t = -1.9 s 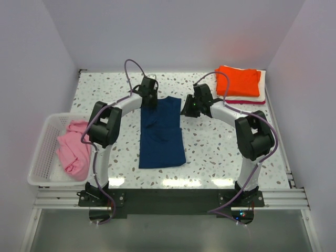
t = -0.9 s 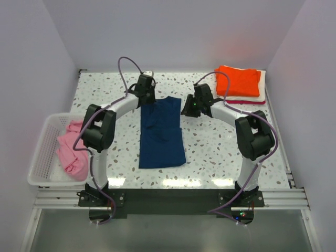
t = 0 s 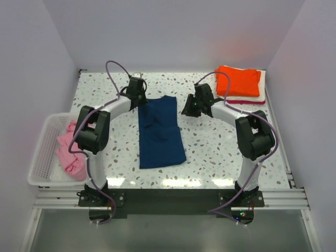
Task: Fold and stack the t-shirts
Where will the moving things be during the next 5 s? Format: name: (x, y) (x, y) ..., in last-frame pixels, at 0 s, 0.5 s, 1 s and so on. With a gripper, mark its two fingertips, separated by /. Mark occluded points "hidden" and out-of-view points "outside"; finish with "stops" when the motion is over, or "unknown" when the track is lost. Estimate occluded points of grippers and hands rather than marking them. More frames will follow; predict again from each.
robot's left gripper: (144, 101)/(144, 101) (141, 105)/(141, 105) (136, 101)/(142, 99) (140, 99)/(142, 98) (142, 109)/(146, 107) (139, 107)/(145, 105) (141, 109)/(145, 108) (143, 107)/(143, 107) (143, 100)/(143, 100) (135, 103)/(143, 100) (131, 135)/(139, 131)
robot's right gripper: (182, 113)/(186, 114) (182, 114)/(186, 115) (183, 114)/(186, 115) (186, 120)/(191, 121) (159, 122)/(164, 122) (145, 125)/(150, 124) (145, 125)/(151, 125) (148, 126)/(148, 126) (150, 128)/(150, 128) (148, 122)/(157, 121) (179, 136)/(190, 136)

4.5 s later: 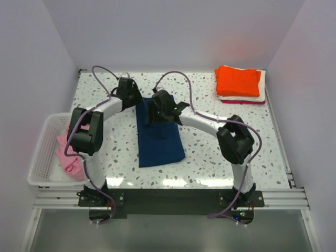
navy blue t-shirt: (159, 132) (159, 132) (159, 132) (158, 132) (159, 136) (162, 137) (161, 130) (159, 120) stops
robot's left gripper: (134, 103)/(142, 99) (132, 139)/(139, 136) (133, 160)/(140, 156) (139, 163)/(144, 160) (145, 167)/(145, 167) (147, 164)/(147, 164) (148, 137)/(148, 137) (134, 105)/(143, 97) (136, 96)/(138, 94) (136, 101)/(142, 98) (138, 101)/(141, 100)
robot's right gripper: (148, 120)/(158, 119) (180, 139)/(191, 140) (181, 153)/(189, 155) (180, 156)/(184, 157) (183, 159)/(183, 159) (190, 159)/(190, 159) (180, 125)/(180, 125) (171, 90)/(181, 94) (175, 104)/(184, 106) (170, 119)/(180, 119) (159, 126)/(170, 124)

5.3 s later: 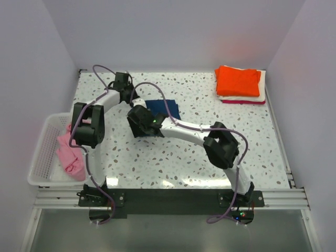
navy blue t-shirt: (159, 118) (160, 118) (160, 121) (159, 124) (159, 124) (159, 124) (160, 123) (166, 118) (190, 96) (208, 80) (223, 74)
robot's left gripper: (140, 100)/(140, 100) (141, 100)/(141, 100) (141, 97)/(141, 97) (134, 102)/(140, 98) (148, 104)/(150, 104) (155, 129)/(155, 129) (155, 129)/(155, 129) (153, 116)/(153, 116) (144, 123)/(144, 123) (143, 127)/(143, 127) (143, 129)/(143, 129)
robot's right gripper: (137, 131)/(147, 126) (145, 131)/(145, 131) (149, 137)/(149, 137) (144, 142)/(153, 138) (173, 103)/(185, 105) (168, 112)/(179, 115) (163, 119)/(168, 121) (172, 118)/(173, 118) (199, 88)/(199, 88) (214, 70)/(214, 70) (230, 65)/(230, 65)

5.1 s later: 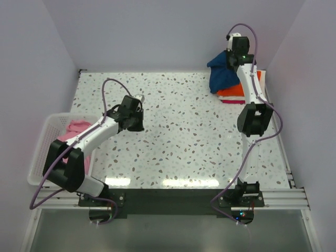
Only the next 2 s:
navy blue t-shirt: (225, 73) (235, 66) (236, 73) (239, 78) (239, 78)
robot's right gripper: (231, 65)/(232, 65) (244, 61)/(244, 61) (244, 62)/(250, 63) (235, 71)/(251, 75) (202, 107)/(219, 109)

